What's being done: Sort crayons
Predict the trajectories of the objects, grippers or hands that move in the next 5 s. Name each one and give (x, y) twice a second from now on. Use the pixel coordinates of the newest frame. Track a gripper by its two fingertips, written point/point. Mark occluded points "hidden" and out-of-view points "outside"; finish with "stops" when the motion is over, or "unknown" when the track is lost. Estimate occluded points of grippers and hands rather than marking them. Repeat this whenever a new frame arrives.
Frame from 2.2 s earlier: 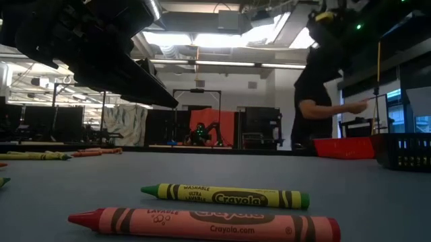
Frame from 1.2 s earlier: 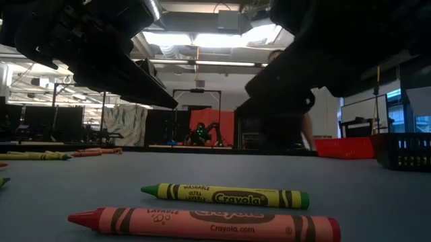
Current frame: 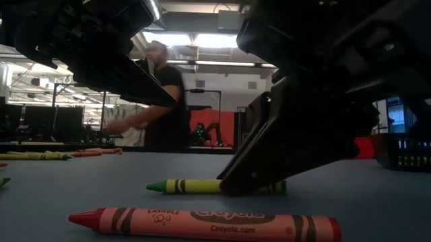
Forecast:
green crayon: (216, 186) (235, 179) (307, 110) (376, 85) (414, 115) hidden hidden hidden hidden hidden hidden
red crayon: (205, 225) (205, 225) (205, 225) (205, 225) (205, 225) (205, 225) (205, 225) (205, 225) (205, 225) (201, 217) (196, 206)
robot's left gripper: (176, 105)/(165, 99) (176, 105)/(165, 99) (176, 104)/(165, 98) (175, 105)/(164, 98) (176, 105)/(164, 98) (176, 104)/(165, 98) (176, 104)/(165, 97) (176, 103)/(165, 97) (176, 101)/(163, 94) (173, 99)/(158, 91) (173, 100)/(158, 91)
robot's right gripper: (234, 210)/(232, 205) (245, 182)/(244, 180) (316, 106)/(314, 106) (384, 87)/(383, 87) outside outside (418, 44)/(394, 67) (362, 44)/(324, 79) (307, 97)/(253, 124) outside/(216, 218) outside

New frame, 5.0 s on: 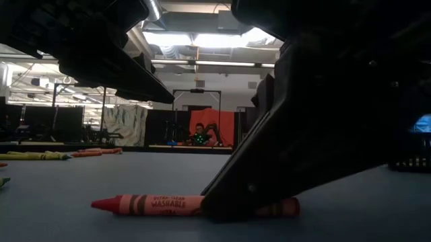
green crayon: (3, 182) (3, 182) (3, 182) (3, 182) (3, 182) (3, 182) (3, 182) (5, 184) (21, 187) (86, 135) (158, 48)
robot's left gripper: (173, 100)/(158, 91) (168, 97)/(151, 88) (168, 97)/(151, 88) (168, 97)/(151, 88) (168, 97)/(151, 88) (120, 86)/(70, 61) (6, 152)/outside (29, 188)/outside outside (89, 129)/(86, 129) (143, 50)/(142, 48)
robot's right gripper: outside (340, 94)/(333, 96) outside outside outside outside (330, 37)/(296, 70) (269, 74)/(255, 90) (259, 65)/(248, 81) (225, 28)/(227, 55) (164, 18)/(187, 54)

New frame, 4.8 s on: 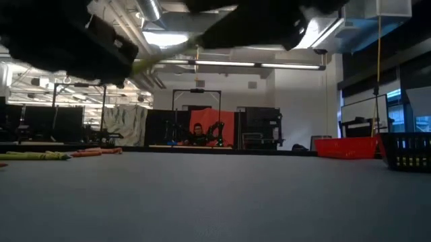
green crayon: (158, 57) (160, 35) (160, 31) (198, 41) (352, 47) (422, 65) hidden hidden hidden hidden hidden
robot's left gripper: (131, 71)/(129, 70) (146, 40)/(144, 38) (145, 40)/(143, 39) (146, 38)/(127, 22) (140, 53)/(118, 38) (140, 54)/(118, 39) (142, 54)/(120, 40) (139, 57)/(116, 43) (127, 57)/(117, 49) (126, 109)/(126, 111) (115, 121)/(114, 124)
robot's right gripper: (186, 10)/(201, 47) (136, 12)/(158, 41) (149, 38)/(151, 40) (201, 24)/(202, 25) (367, 42)/(367, 43) outside outside outside (336, 22)/(339, 35) (261, 86)/(272, 86) (255, 91)/(265, 91)

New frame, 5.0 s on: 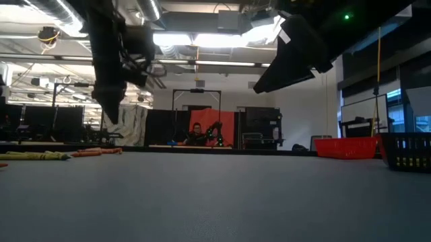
orange crayon: (110, 151) (110, 151) (114, 151) (118, 151) (122, 151) (124, 151) (124, 151) (149, 116) (173, 89) (196, 67) (220, 45)
yellow crayon: hidden hidden hidden hidden hidden (155, 151) (164, 151) stops
robot's left gripper: (115, 121)/(114, 124) (108, 141)/(103, 143) (114, 149)/(110, 152) (121, 149)/(117, 151) (124, 149)/(121, 151) (123, 154)/(120, 156) (122, 155)/(122, 155) (150, 118)/(150, 118) (188, 79)/(188, 79) (204, 39)/(204, 39) (220, 38)/(220, 38)
robot's right gripper: (255, 91)/(265, 91) (258, 94)/(264, 90) (256, 105)/(259, 95) (254, 114)/(255, 104) (254, 115)/(255, 105) (254, 114)/(255, 105) (253, 115)/(255, 106) (261, 109)/(262, 99) (267, 120)/(269, 111) (247, 94)/(249, 96) (223, 74)/(224, 78)

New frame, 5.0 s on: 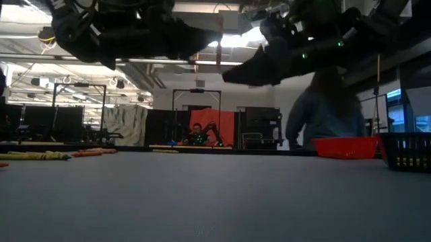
orange crayon: (220, 45) (224, 53) (227, 57) (261, 73) (310, 96) (330, 124) hidden hidden hidden hidden hidden
robot's left gripper: (220, 38)/(220, 38) (225, 42)/(225, 42) (225, 44)/(224, 42) (206, 71)/(207, 70) (205, 73)/(206, 72) (206, 72)/(206, 71) (206, 72)/(206, 71) (199, 83)/(201, 84) (173, 107)/(175, 109) (170, 122)/(170, 123) (171, 142)/(169, 143)
robot's right gripper: (223, 74)/(224, 78) (216, 53)/(216, 58) (217, 59)/(217, 60) (261, 73)/(262, 73) (309, 103)/(310, 103) (326, 126)/(328, 126) (331, 134)/(338, 131) (282, 92)/(290, 93) (262, 68)/(267, 73) (263, 69)/(267, 73) (268, 78)/(270, 80)

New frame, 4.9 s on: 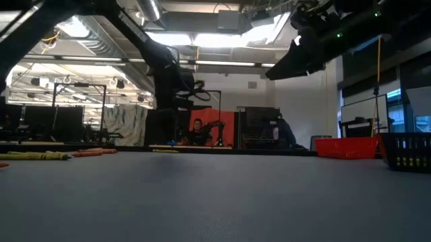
yellow crayon: (166, 151) (166, 151) (166, 151) (166, 151) (163, 151) (180, 130) (197, 108) (213, 87) (223, 64) (231, 50) (238, 53)
robot's left gripper: (171, 140)/(170, 141) (172, 146)/(170, 147) (172, 148)/(169, 149) (169, 150)/(167, 151) (165, 156)/(163, 157) (167, 156)/(167, 156) (191, 125)/(191, 125) (222, 76)/(222, 76) (234, 32)/(234, 32) (239, 25)/(239, 25) (239, 28)/(238, 28)
robot's right gripper: (267, 76)/(270, 78) (270, 83)/(273, 84) (270, 83)/(273, 84) (270, 83)/(273, 84) (268, 89)/(271, 89) (268, 89)/(271, 89) (274, 98)/(278, 99) (262, 88)/(266, 87) (245, 58)/(245, 63) (217, 45)/(217, 50) (218, 51)/(218, 52)

